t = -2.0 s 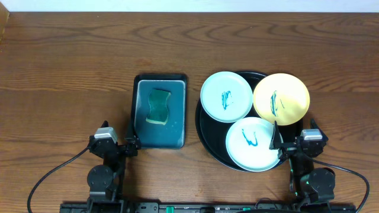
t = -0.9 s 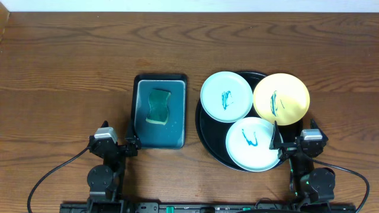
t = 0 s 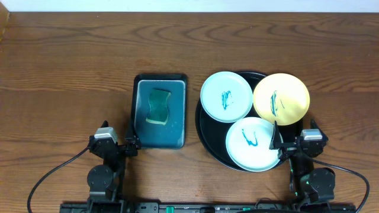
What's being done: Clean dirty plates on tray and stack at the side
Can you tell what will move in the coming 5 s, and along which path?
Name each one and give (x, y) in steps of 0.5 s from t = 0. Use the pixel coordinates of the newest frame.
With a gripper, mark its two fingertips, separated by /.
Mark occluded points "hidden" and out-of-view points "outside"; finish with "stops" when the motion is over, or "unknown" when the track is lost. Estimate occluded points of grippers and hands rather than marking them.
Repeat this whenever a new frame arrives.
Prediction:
robot's left gripper: (107, 123)/(130, 120) (107, 123)/(130, 120) (107, 123)/(130, 120) (107, 123)/(130, 120) (107, 123)/(130, 120) (107, 123)/(130, 120) (111, 129)/(132, 125) (107, 125)/(129, 119) (103, 126)/(127, 119) (101, 135)/(132, 126) (109, 105)/(139, 96)
robot's right gripper: (276, 122)/(309, 120) (276, 122)/(309, 120) (276, 122)/(309, 120) (276, 122)/(309, 120) (276, 122)/(309, 120) (276, 122)/(309, 120) (275, 121)/(309, 119) (275, 125)/(307, 123) (273, 124)/(305, 124) (267, 124)/(297, 123) (268, 128)/(296, 129)

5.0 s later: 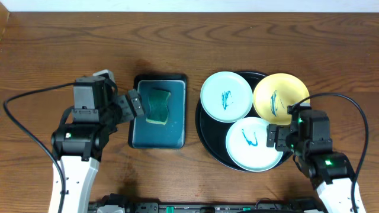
green and yellow sponge: (158, 106) (158, 106) (158, 106) (158, 108) (155, 106) (153, 114) (153, 114) (153, 114) (154, 114) (154, 114) (155, 112)
robot's left gripper: (108, 106)/(139, 97) (133, 102)/(158, 100) (144, 104)/(164, 102) (153, 109)/(161, 109) (151, 106)/(158, 106) (146, 109)/(161, 108) (145, 108)/(160, 107) (145, 110)/(159, 109) (145, 113)/(159, 112) (147, 115)/(158, 114) (151, 113)/(153, 113)

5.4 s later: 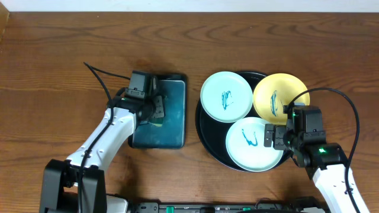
green and yellow sponge: (156, 109) (157, 110) (158, 110) (159, 113) (160, 116) (160, 116) (160, 116) (160, 116) (160, 114) (159, 105) (157, 94)
robot's left gripper: (155, 109)/(156, 108) (157, 110)/(158, 109) (157, 110)/(158, 109) (156, 110)/(159, 109) (151, 116)/(163, 115) (153, 116)/(161, 115) (156, 116)/(163, 115) (159, 116)/(161, 116) (159, 116)/(161, 116) (156, 99)/(158, 99) (155, 93)/(156, 93)

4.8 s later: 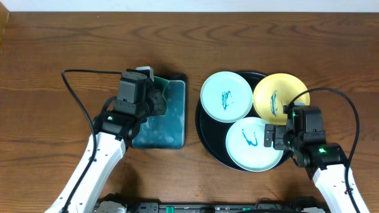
green and yellow sponge: (158, 96) (156, 92) (156, 89) (149, 88) (153, 90) (155, 91) stops
robot's left gripper: (155, 95)/(157, 95) (153, 89)/(155, 89) (155, 88)/(157, 88) (146, 87)/(148, 86) (151, 91)/(152, 90) stops

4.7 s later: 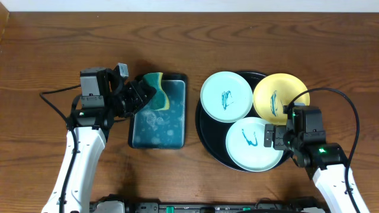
green and yellow sponge: (155, 91) (155, 91) (155, 92) (156, 99) (163, 110) (171, 116) (178, 118) (179, 117) (180, 117) (182, 114) (184, 113)
robot's left gripper: (153, 91)/(154, 90) (153, 91)/(154, 90) (153, 91)/(154, 91) (152, 99)/(154, 98) (161, 108)/(163, 107) (169, 114)/(171, 114) (176, 116)/(177, 116) (180, 117)/(182, 117) (179, 116)/(181, 116) (180, 110)/(182, 110) (184, 112)/(186, 112)
robot's right gripper: (266, 130)/(296, 131) (266, 130)/(296, 131) (266, 130)/(296, 131) (266, 130)/(296, 131) (266, 130)/(296, 131) (266, 130)/(296, 131) (266, 130)/(296, 131) (266, 130)/(296, 131) (266, 130)/(296, 131) (270, 132)/(291, 133) (270, 135)/(290, 137)

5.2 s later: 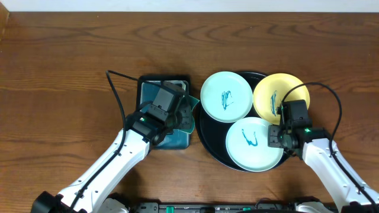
green and yellow sponge: (185, 114) (185, 114) (185, 114) (185, 114) (185, 115) (185, 115) (185, 115) (180, 113) (174, 111) (175, 110) (185, 110)
pale blue plate with U-shaped stain: (254, 144) (250, 146) (244, 148) (243, 148) (242, 148) (240, 147) (239, 144) stops
robot's left gripper: (184, 112)/(186, 112) (184, 113)/(186, 113) (184, 113)/(186, 113) (184, 113)/(186, 113) (184, 114)/(186, 114) (184, 114)/(186, 114) (184, 114)/(186, 114) (178, 113)/(179, 113) (157, 111)/(159, 111) (158, 111)/(159, 111) (186, 107)/(188, 107)
robot's right gripper: (270, 135)/(285, 136) (267, 137)/(276, 138) (267, 139)/(269, 139) (264, 142)/(270, 142) (265, 142)/(268, 142) (266, 142)/(266, 142) stops

